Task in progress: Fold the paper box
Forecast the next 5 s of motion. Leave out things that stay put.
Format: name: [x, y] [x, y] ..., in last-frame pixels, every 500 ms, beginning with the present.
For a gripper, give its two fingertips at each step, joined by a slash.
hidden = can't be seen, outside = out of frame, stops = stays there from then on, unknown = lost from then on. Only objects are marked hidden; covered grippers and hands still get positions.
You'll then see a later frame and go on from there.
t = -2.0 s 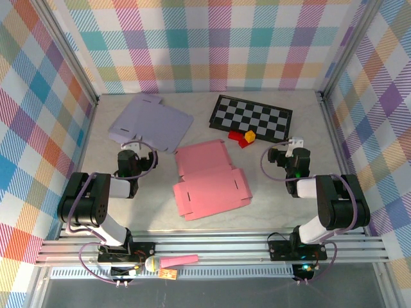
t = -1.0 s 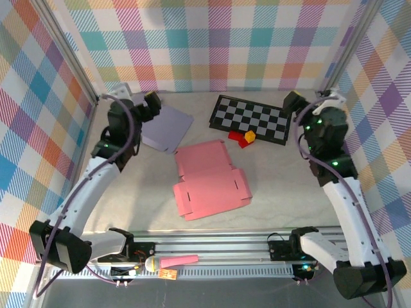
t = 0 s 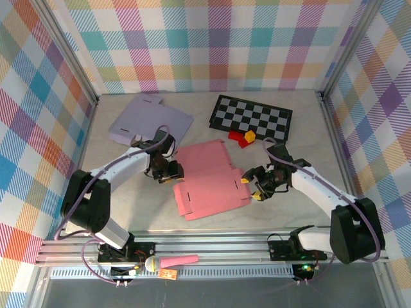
pink paper box: [210, 182] [210, 181] [210, 180] [210, 180] [212, 181] [214, 183] [215, 183] [216, 185] [226, 171] [230, 161] [230, 159]
robot's left gripper: [171, 180]/[180, 178] [175, 181]/[184, 182] [176, 185]/[186, 186] [178, 186]/[186, 187] [184, 189]/[189, 189] [181, 193]/[188, 195] [184, 196]/[192, 197] [191, 198]/[192, 198] [201, 183]/[201, 183] [210, 165]/[210, 165] [212, 163]/[212, 163]
robot's right gripper: [243, 182]/[251, 194] [238, 179]/[247, 190] [236, 185]/[245, 196] [238, 183]/[246, 193] [242, 184]/[250, 193] [246, 183]/[254, 192] [247, 183]/[255, 191] [248, 182]/[256, 191] [255, 166]/[265, 179] [252, 173]/[259, 193] [249, 163]/[250, 176]

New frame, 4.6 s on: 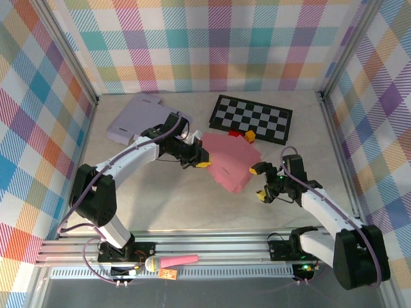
pink paper box: [230, 160] [231, 158] [232, 152] [235, 148] [236, 145] [241, 136] [247, 146] [246, 157] [243, 165] [241, 167] [232, 168]
red block: [245, 142] [245, 142] hidden hidden hidden hidden hidden hidden hidden hidden [254, 148]
robot's left gripper: [211, 164]/[211, 164] [212, 163]/[212, 163] [212, 162]/[212, 162] [212, 161]/[212, 161] [212, 160]/[212, 160] [205, 158]/[215, 151] [198, 134]/[213, 139] [195, 148]/[212, 160] [205, 152]/[225, 168] [207, 149]/[218, 157] [205, 151]/[206, 151]
robot's right gripper: [251, 171]/[257, 191] [249, 162]/[250, 173] [253, 151]/[253, 156] [255, 147]/[255, 153] [258, 142]/[258, 149] [260, 130]/[260, 130] [265, 110]/[265, 110] [250, 122]/[250, 123] [242, 127]/[242, 128] [239, 128]/[239, 129] [237, 130]/[239, 135]

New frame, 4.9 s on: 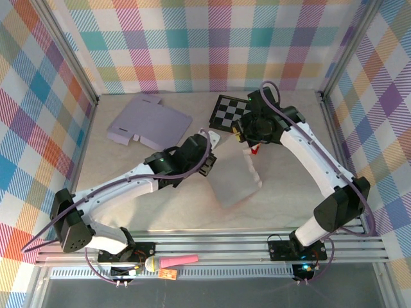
pink paper box: [232, 168] [232, 169] [233, 167] [232, 169] [232, 172] [232, 174] [238, 182] [232, 175] [229, 171] stops
robot's left gripper: [208, 152]/[208, 152] [206, 152]/[206, 152] [206, 152]/[207, 152] [183, 141]/[202, 139] [180, 145]/[190, 137] [176, 162]/[184, 158] [175, 173]/[181, 171] [172, 172]/[180, 170] [172, 173]/[180, 172] [181, 173]/[188, 174] [189, 176]/[197, 179]
robot's right gripper: [236, 131]/[238, 135] [233, 127]/[235, 133] [234, 129]/[234, 130] [235, 133]/[235, 133] [227, 141]/[227, 142] [222, 145]/[222, 146] [223, 154]/[223, 154] [221, 144]/[221, 144] [222, 153]/[223, 153] stops

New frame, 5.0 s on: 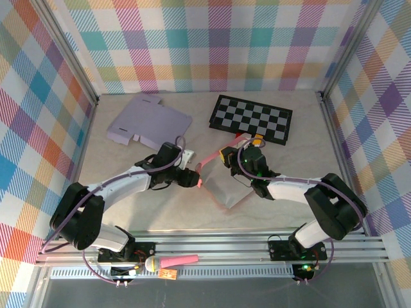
robot's left gripper: [189, 176]/[197, 179] [194, 175]/[200, 178] [198, 177]/[201, 179] [198, 173]/[202, 174] [196, 171]/[199, 172] [196, 171]/[200, 172] [197, 170]/[201, 172] [198, 175]/[202, 177] [200, 176]/[203, 178] [201, 177]/[205, 179] [203, 177]/[206, 178]

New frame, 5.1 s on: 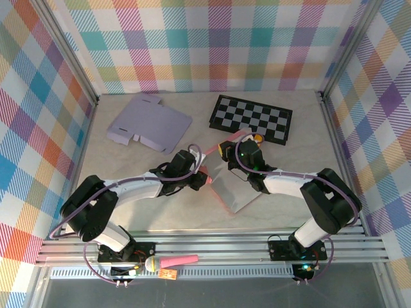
pink paper box: [234, 170] [233, 170] [232, 170] [231, 169] [230, 169] [230, 169] [229, 168] [227, 168] [225, 164] [222, 155] [219, 149]
robot's left gripper: [203, 176]/[205, 177] [202, 174]/[207, 176] [200, 174]/[206, 176] [199, 174]/[204, 177] [199, 175]/[204, 177] [199, 174]/[203, 175] [197, 171]/[202, 171] [197, 170]/[200, 171] [197, 168]/[198, 168] [189, 152]/[189, 152] [188, 144]/[188, 144]
robot's right gripper: [219, 145]/[219, 145] [218, 143]/[218, 144] [217, 144]/[217, 145] [216, 147]/[216, 148] [215, 148]/[215, 148] [216, 148]/[216, 149] [216, 148]/[216, 149] [216, 149]/[216, 149] [216, 147]/[216, 149] [230, 119]/[234, 139] [243, 107]/[252, 121]

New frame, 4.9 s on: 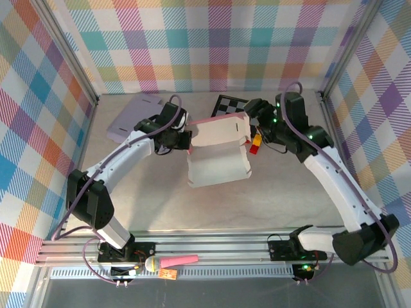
pink paper box: [219, 148] [220, 155] [220, 155] [219, 142] [220, 132] [221, 132] [221, 133] [222, 134] stops
robot's left gripper: [187, 143]/[187, 143] [188, 151]/[188, 151] [188, 151]/[188, 151] [188, 144]/[188, 144] [195, 139]/[196, 139] [196, 140]/[196, 140] [196, 141]/[196, 141] [195, 144]/[195, 143] [193, 145]/[194, 145] stops
robot's right gripper: [246, 109]/[256, 125] [234, 111]/[245, 121] [228, 115]/[239, 125] [256, 95]/[265, 104] [260, 94]/[262, 98] [249, 103]/[251, 105] [245, 108]/[247, 110] [240, 113]/[244, 113] [235, 119]/[241, 117] [238, 119]/[239, 119] [239, 116]/[240, 115]

